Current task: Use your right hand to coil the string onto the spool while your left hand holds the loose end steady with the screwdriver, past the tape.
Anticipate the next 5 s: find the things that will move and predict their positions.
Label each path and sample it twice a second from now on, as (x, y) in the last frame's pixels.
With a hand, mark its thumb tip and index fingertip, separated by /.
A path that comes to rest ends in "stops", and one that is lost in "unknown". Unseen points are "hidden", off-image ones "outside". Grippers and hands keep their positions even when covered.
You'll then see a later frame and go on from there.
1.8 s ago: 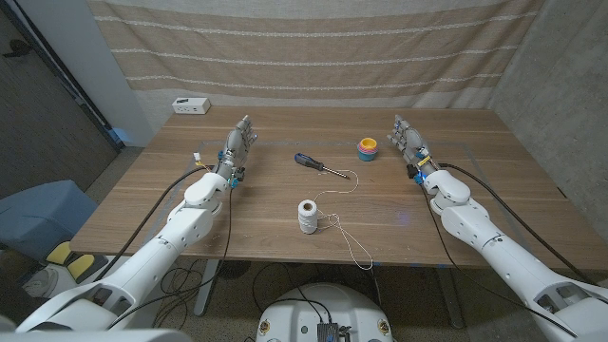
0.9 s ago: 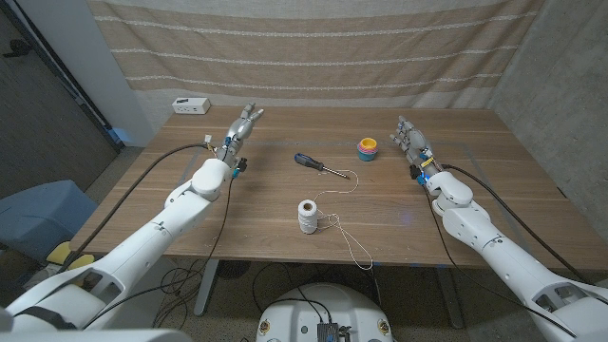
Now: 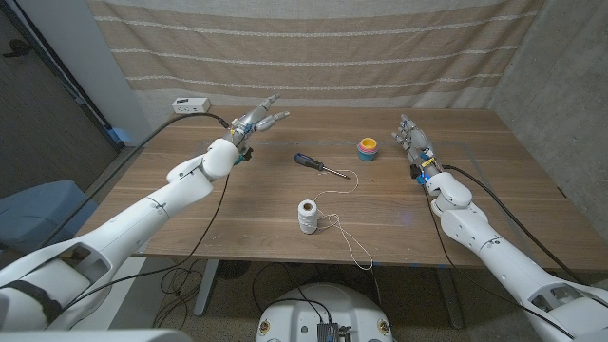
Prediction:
left robot hand: (289, 113)/(278, 96) (298, 123)/(292, 102) (306, 132)/(304, 110) (310, 142)/(309, 120) (310, 150)/(312, 129) (310, 158)/(315, 137) (309, 164)/(317, 145) (309, 168)/(318, 151) (308, 169)/(317, 158) (306, 168)/(316, 161) (303, 166)/(314, 161)

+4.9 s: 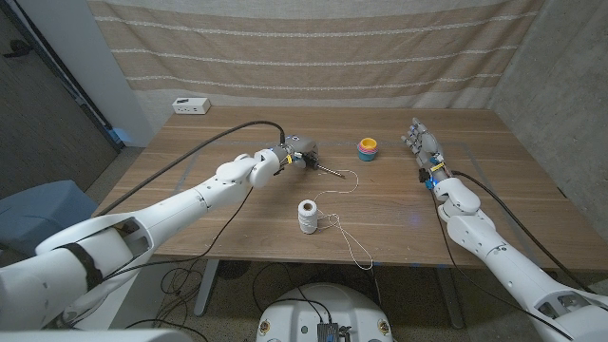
black and blue screwdriver: (314, 164) (312, 157) (309, 150) (307, 145) (305, 142) (305, 140) (304, 139) (303, 139) stops
left robot hand: (304, 167)/(314, 162) (301, 162)/(313, 157) (299, 156)/(311, 151) (297, 151)/(309, 146) (295, 148)/(307, 143) (294, 146)/(307, 141) (293, 145)/(305, 140) (292, 143)/(304, 140) (291, 143)/(304, 140) stops
right robot hand: (402, 138)/(414, 119) (399, 135)/(408, 116) (396, 132)/(402, 113) (387, 128)/(393, 113) (371, 130)/(377, 119) (356, 143)/(361, 128) (345, 155)/(350, 139) (335, 170)/(339, 150) (323, 185)/(327, 162) (312, 199)/(316, 173) (307, 210)/(308, 182)

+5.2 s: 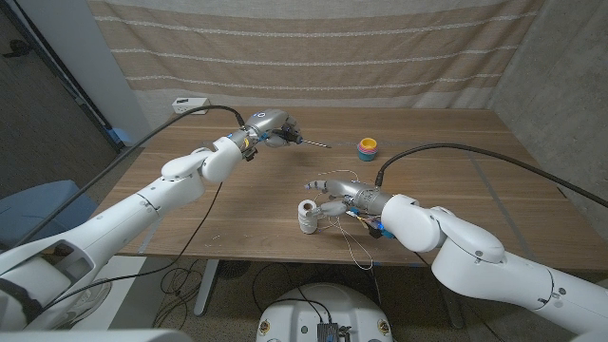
white string spool: (308, 217) (308, 217) (308, 218) (307, 221) (307, 207) (306, 180) (306, 153) (306, 126) (313, 104) (323, 95) (337, 91)
loose white string: (342, 216) (342, 216) (342, 216) (343, 217) (341, 216) (329, 207) (320, 199) (317, 191) (318, 185) (319, 181) (319, 179)
right robot hand: (307, 214)/(305, 186) (308, 219)/(296, 196) (309, 221)/(292, 202) (310, 223)/(294, 208) (312, 210)/(298, 194) (312, 186)/(301, 167) (312, 161)/(303, 140) (310, 135)/(306, 113) (315, 111)/(315, 90) (325, 103)/(325, 82) (339, 99)/(338, 78)

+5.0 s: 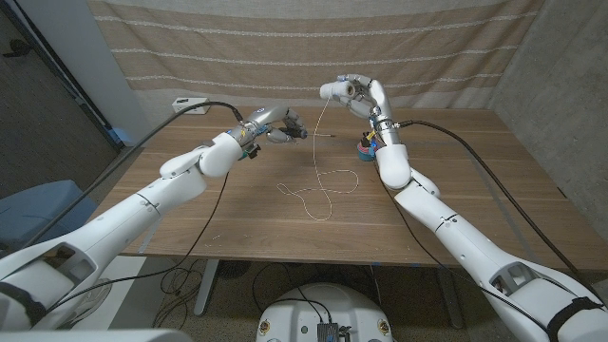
white string spool: (337, 91) (356, 111) (367, 133) (372, 149) (367, 158) (353, 157) (342, 145) (338, 126) (341, 103) (342, 89) (350, 91)
right robot hand: (339, 99)/(338, 78) (358, 118)/(357, 99) (368, 138)/(368, 122) (372, 152)/(375, 136) (369, 160)/(370, 144) (359, 158)/(355, 142) (352, 147)/(344, 129) (350, 128)/(342, 108) (352, 103)/(349, 85) (351, 89)/(350, 73) (355, 90)/(358, 76)

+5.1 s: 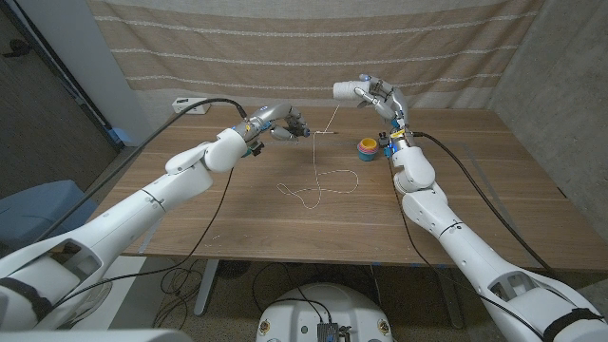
white string spool: (351, 91) (361, 101) (368, 120) (373, 141) (373, 158) (362, 156) (349, 151) (338, 123) (328, 94) (338, 67) (359, 81)
right robot hand: (356, 90)/(360, 77) (363, 100)/(370, 88) (368, 119)/(374, 107) (372, 139)/(376, 127) (373, 156)/(377, 143) (369, 153)/(364, 141) (359, 146)/(351, 132) (350, 119)/(341, 103) (340, 91)/(332, 73) (347, 65)/(345, 50) (364, 77)/(368, 67)

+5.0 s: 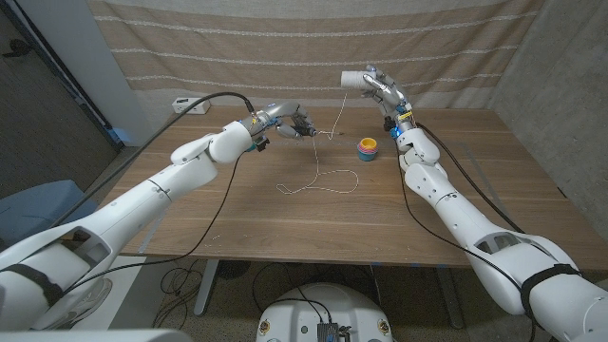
black and blue screwdriver: (310, 131) (309, 124) (308, 118) (308, 114) (309, 114) (311, 118) (314, 125) stops
white string spool: (359, 81) (367, 107) (372, 130) (370, 146) (364, 148) (357, 141) (346, 124) (340, 104) (347, 82) (362, 79) (372, 95)
left robot hand: (299, 136)/(313, 131) (297, 129)/(311, 123) (296, 123)/(310, 118) (296, 120)/(310, 115) (297, 120)/(311, 115) (300, 125)/(313, 119) (303, 131)/(316, 125) (305, 136)/(318, 130) (307, 139)/(319, 133) (306, 137)/(319, 131) (305, 134)/(318, 128)
right robot hand: (364, 77)/(368, 67) (372, 104)/(376, 95) (376, 127)/(380, 118) (376, 142)/(376, 133) (374, 145)/(369, 133) (369, 138)/(360, 123) (358, 121)/(349, 104) (353, 100)/(344, 83) (358, 79)/(353, 63) (369, 76)/(371, 65) (378, 92)/(383, 84)

